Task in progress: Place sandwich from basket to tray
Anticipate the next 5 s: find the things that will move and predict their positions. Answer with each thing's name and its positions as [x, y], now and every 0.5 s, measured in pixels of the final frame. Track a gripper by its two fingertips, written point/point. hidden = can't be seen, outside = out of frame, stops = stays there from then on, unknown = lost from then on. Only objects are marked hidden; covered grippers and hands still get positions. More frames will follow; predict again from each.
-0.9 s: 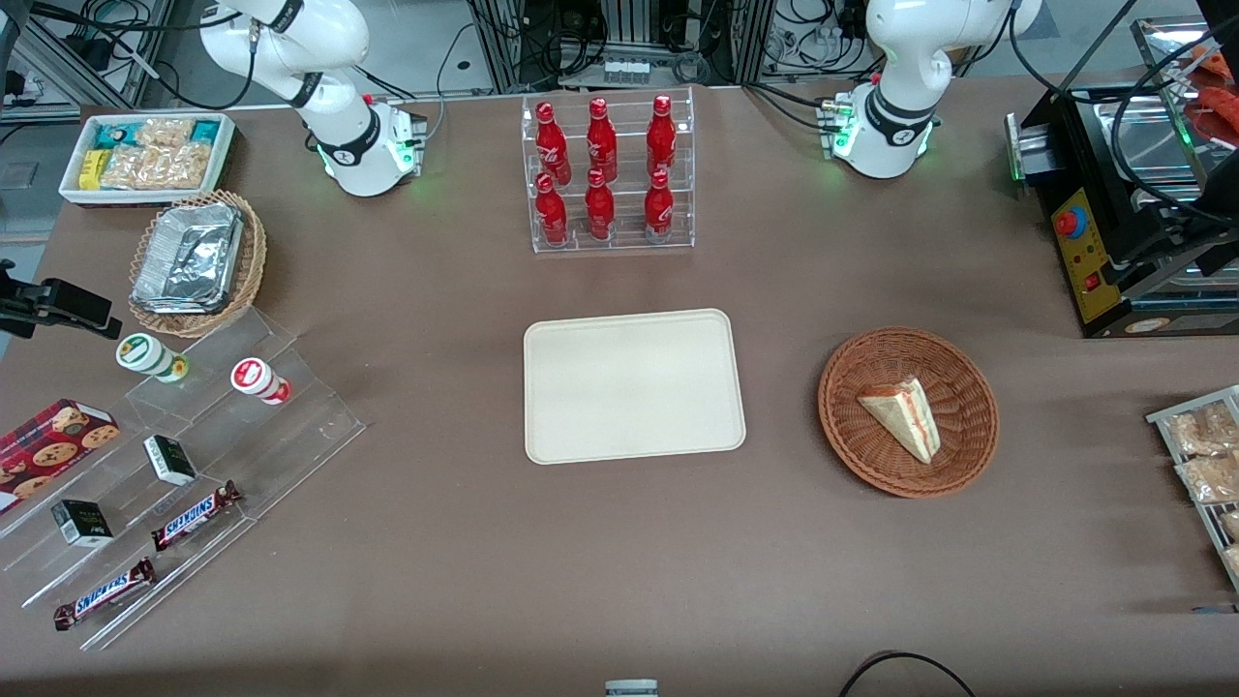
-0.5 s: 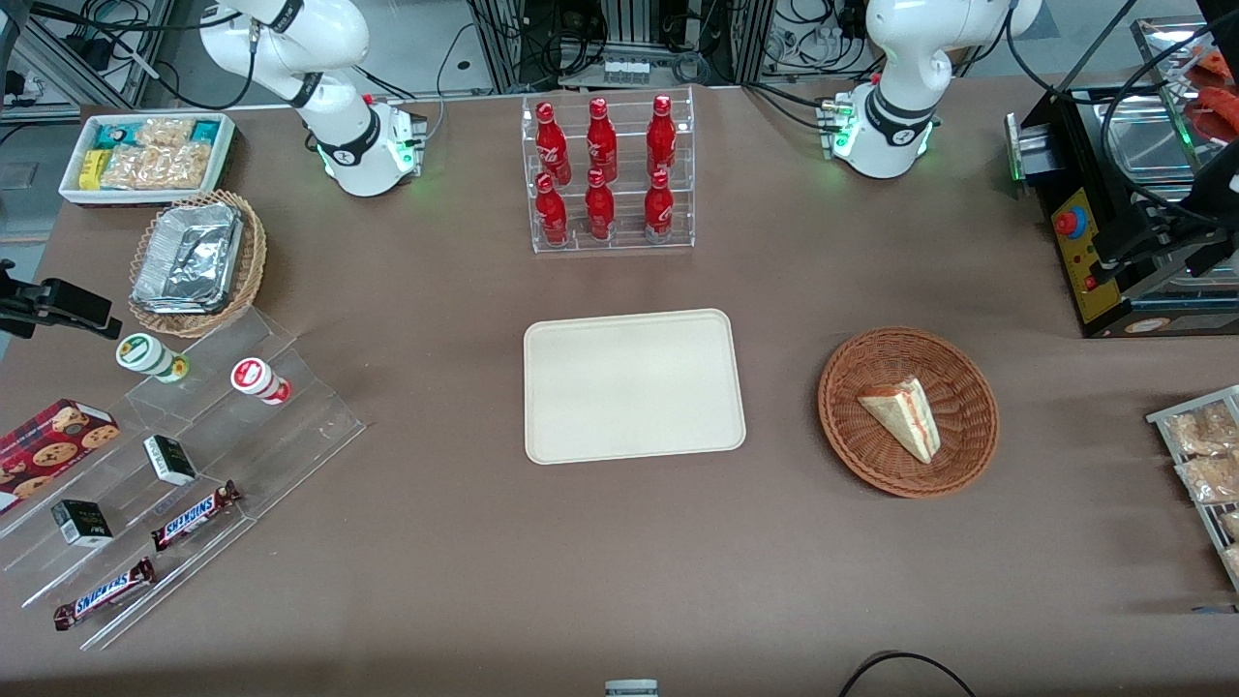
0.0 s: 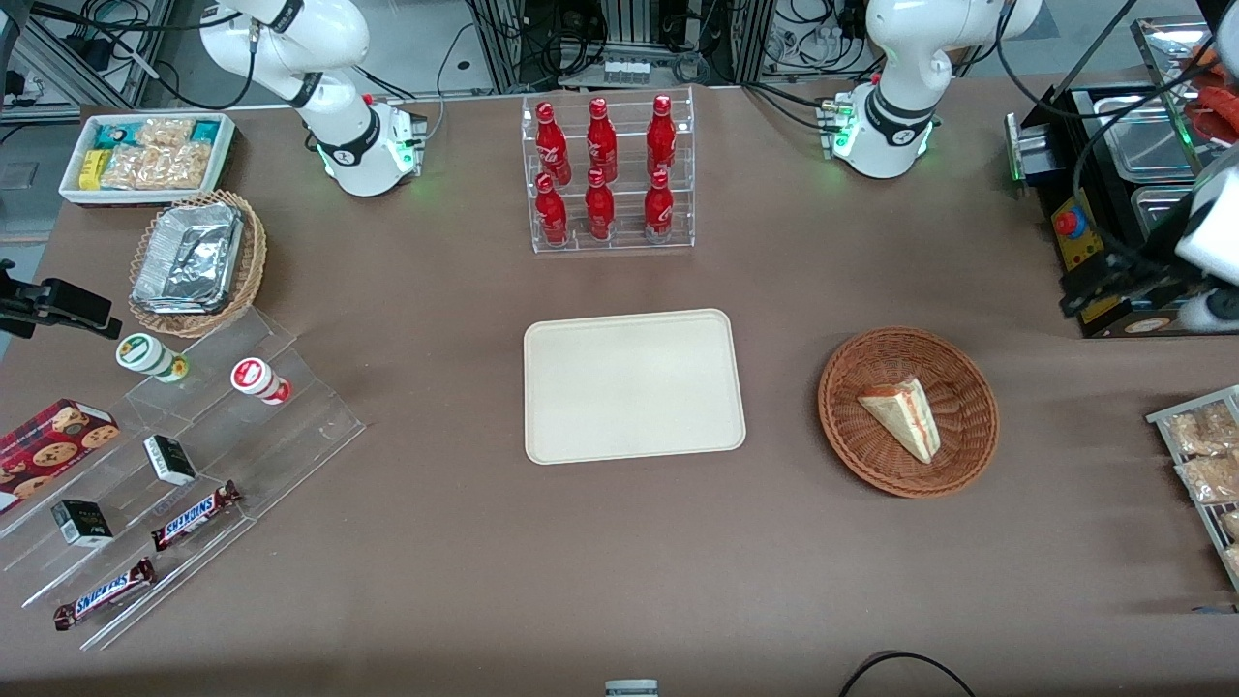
wrapped triangular sandwich: [904, 416] [904, 416] [904, 416] [904, 416] [904, 416] [907, 420] [929, 408] [861, 396] [753, 390] [668, 390] [636, 404]
gripper: [1065, 314]/[1145, 305] [981, 376]/[1036, 348] [934, 399]/[976, 368] [897, 411]/[937, 382] [888, 411]/[926, 383] [892, 410]/[911, 396] [929, 389]/[938, 384] [866, 369]/[877, 366] [723, 349]/[733, 348] [660, 361]/[670, 360] [626, 378]/[635, 378]

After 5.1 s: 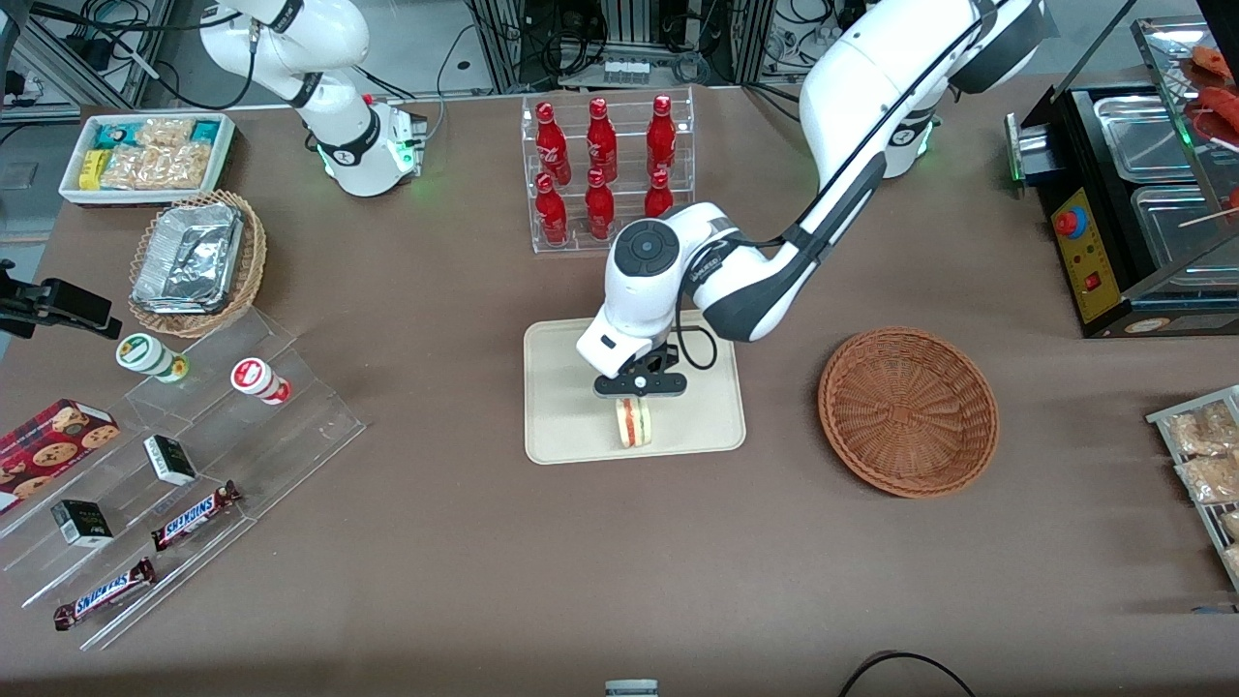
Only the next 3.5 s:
gripper: [627, 380]/[636, 380] [622, 373]/[631, 373] [616, 373]/[641, 373] [602, 369]/[656, 366] [664, 369]/[726, 352] [771, 355]/[841, 334] [909, 298]/[990, 282] [1049, 268]/[1139, 262]

